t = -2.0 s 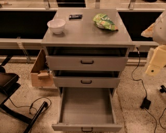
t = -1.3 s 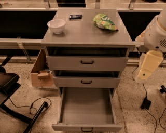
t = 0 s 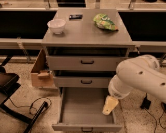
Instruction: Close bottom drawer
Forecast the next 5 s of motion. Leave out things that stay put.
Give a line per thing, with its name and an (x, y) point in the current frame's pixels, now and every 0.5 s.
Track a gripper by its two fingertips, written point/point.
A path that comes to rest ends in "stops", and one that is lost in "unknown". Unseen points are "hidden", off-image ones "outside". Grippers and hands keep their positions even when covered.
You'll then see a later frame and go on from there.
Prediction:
robot gripper with yellow fingers: (105, 114)/(110, 84) (101, 119)/(107, 92) (98, 122)/(103, 97) (95, 128)/(99, 107) (93, 132)/(95, 118) (93, 132)/(95, 123) (93, 132)/(95, 125) (95, 132)/(98, 125) (98, 132)/(100, 126) (100, 132)/(102, 125) (100, 132)/(102, 124)

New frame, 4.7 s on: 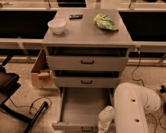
gray drawer with black handle: (87, 109) (87, 108) (87, 107) (87, 106) (87, 105) (87, 104) (87, 103) (87, 103) (87, 103) (87, 102) (87, 100)
robot gripper with yellow fingers: (100, 132)/(102, 125) (100, 132)/(102, 123) (99, 131)/(102, 121) (98, 127)/(101, 119) (98, 122)/(101, 117) (97, 117)/(101, 115) (98, 119)/(102, 114) (100, 124)/(103, 115) (102, 128)/(105, 118) (100, 124)/(103, 115) (98, 120)/(101, 111)

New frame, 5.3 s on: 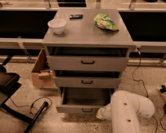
gray drawer with black handle: (87, 99) (87, 95) (87, 94) (87, 93) (87, 93) (87, 93) (87, 91) stops
robot gripper with yellow fingers: (97, 117)/(99, 109) (96, 112)/(98, 104) (93, 104)/(96, 98) (94, 103)/(96, 98) (93, 103)/(95, 97) (94, 105)/(95, 97) (95, 110)/(95, 96) (94, 109)/(95, 96) (94, 105)/(95, 95) (94, 101)/(96, 95) (95, 98)/(97, 94)

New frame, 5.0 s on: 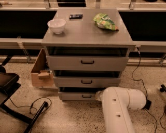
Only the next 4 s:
robot gripper with yellow fingers: (95, 98)/(97, 94) (95, 98)/(97, 94) (95, 98)/(97, 94) (96, 100)/(97, 93) (97, 106)/(97, 92) (96, 104)/(97, 92) (95, 101)/(95, 94) (101, 103)/(101, 96) (110, 106)/(111, 100)

